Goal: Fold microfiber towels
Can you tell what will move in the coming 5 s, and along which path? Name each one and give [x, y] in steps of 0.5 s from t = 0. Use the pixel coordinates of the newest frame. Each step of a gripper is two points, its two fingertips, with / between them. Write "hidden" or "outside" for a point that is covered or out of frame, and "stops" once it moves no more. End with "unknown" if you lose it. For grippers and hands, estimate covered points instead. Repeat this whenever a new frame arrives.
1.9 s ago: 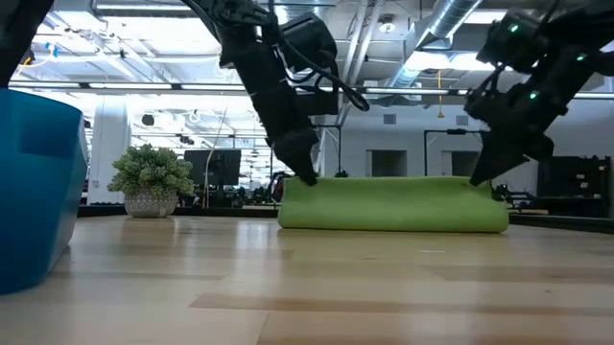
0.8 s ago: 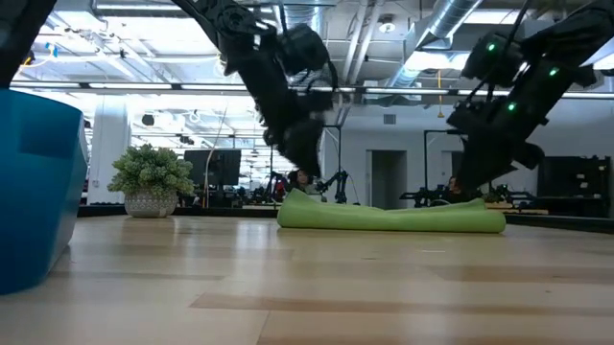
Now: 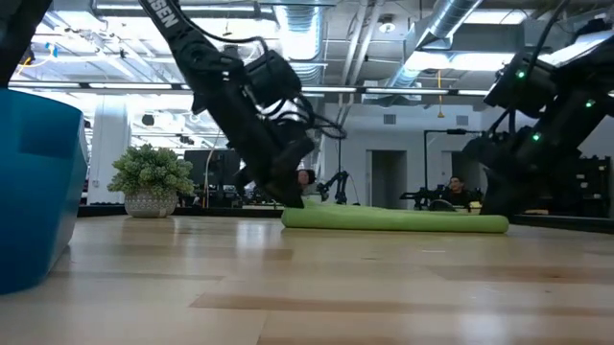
green microfiber towel: [393, 219] [392, 220] [391, 221] [398, 222] [412, 224] [415, 227] [411, 228] [406, 228] [403, 228] [395, 228] [393, 228]
robot's left gripper: [302, 211]/[303, 210] [304, 201]/[305, 200] [307, 220]/[309, 220] [307, 229]/[308, 228] [310, 243]/[312, 242] [328, 236]/[330, 234] [309, 174]/[311, 172] [391, 165]/[391, 165] [405, 207]/[405, 207] [392, 228]/[392, 228] [385, 232]/[385, 232]
robot's right gripper: [482, 222]/[490, 225] [453, 189]/[460, 194] [466, 220]/[474, 221] [458, 209]/[466, 211] [458, 186]/[463, 192] [451, 200]/[457, 208] [451, 226]/[459, 233] [431, 181]/[438, 189] [479, 192]/[489, 201] [504, 183]/[518, 195] [488, 189]/[509, 199]

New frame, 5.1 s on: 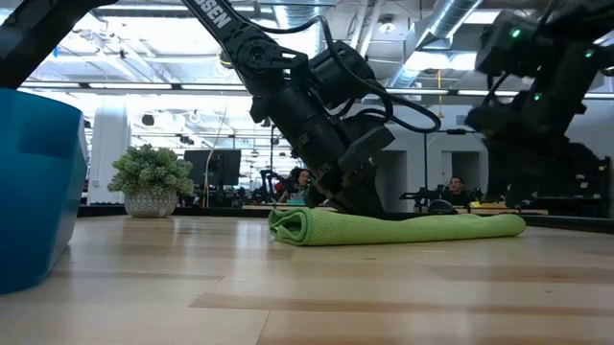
green microfiber towel: [393, 228] [393, 228] [392, 223] [389, 216] [386, 210] [376, 208] [363, 208] [343, 207] [334, 204] [332, 214] [330, 218]
robot's left gripper: [384, 232]/[384, 232] [383, 233]/[383, 233] [382, 233]/[382, 233] [383, 232]/[383, 232] [376, 222]/[376, 222] [307, 164]/[307, 164] [240, 186]/[240, 186] [255, 219]/[255, 219] [273, 209]/[273, 209] [271, 209]/[271, 209] [282, 110]/[282, 110]
robot's right gripper: [492, 198]/[512, 205] [492, 232]/[508, 233] [485, 235]/[489, 236] [455, 189]/[456, 190] [435, 163]/[437, 164] [424, 157]/[425, 158] [382, 161]/[384, 164] [331, 169]/[334, 172] [310, 155]/[314, 159] [282, 137]/[303, 164] [355, 143]/[372, 156]

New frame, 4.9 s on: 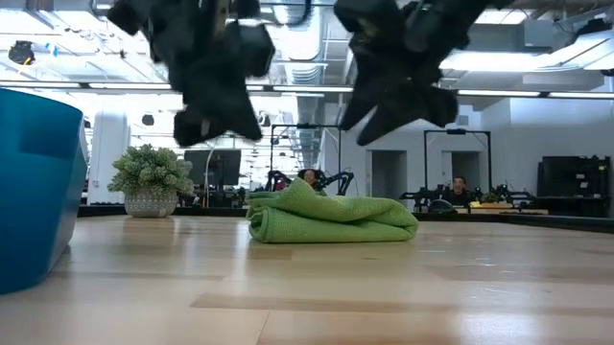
green microfiber towel: [331, 218] [326, 219] [325, 220] [328, 219] [328, 220] [328, 220] [328, 220] [332, 220] [338, 211] [311, 130] [104, 56]
robot's left gripper: [258, 141]/[258, 141] [314, 159]/[314, 159] [270, 222]/[270, 222] [266, 172]/[266, 172] [211, 174]/[232, 158] [249, 170]/[280, 145] [216, 223]/[274, 191] [249, 253]/[298, 224] [281, 237]/[283, 235] [301, 84]/[301, 84] outside
robot's right gripper: [343, 130]/[360, 145] [378, 176]/[395, 188] [380, 209]/[396, 216] [392, 205]/[406, 211] [422, 133]/[433, 145] [437, 94]/[447, 105] [442, 95]/[451, 106] [451, 103]/[460, 111] [453, 103]/[460, 112] [468, 113]/[476, 120] [466, 113]/[474, 119]

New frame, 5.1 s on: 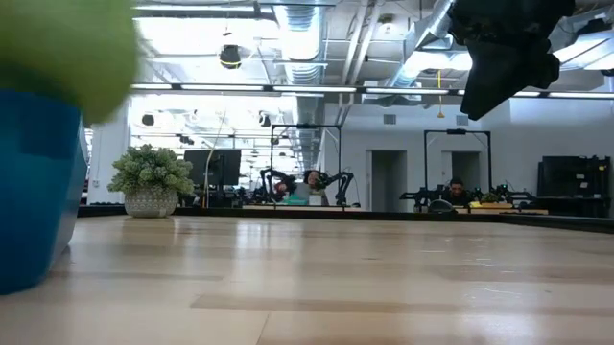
green microfiber towel: [56, 46] [2, 88] hidden hidden hidden hidden hidden hidden hidden hidden hidden
robot's left gripper: outside outside outside outside outside outside outside [118, 25]/outside [115, 50]/[74, 11] stops
robot's right gripper: [465, 112]/[473, 119] [462, 111]/[471, 118] [460, 110]/[469, 117] [451, 104]/[460, 112] outside outside/[497, 6] [497, 60]/[500, 71] [480, 108]/[483, 117] [479, 113]/[482, 122] stops

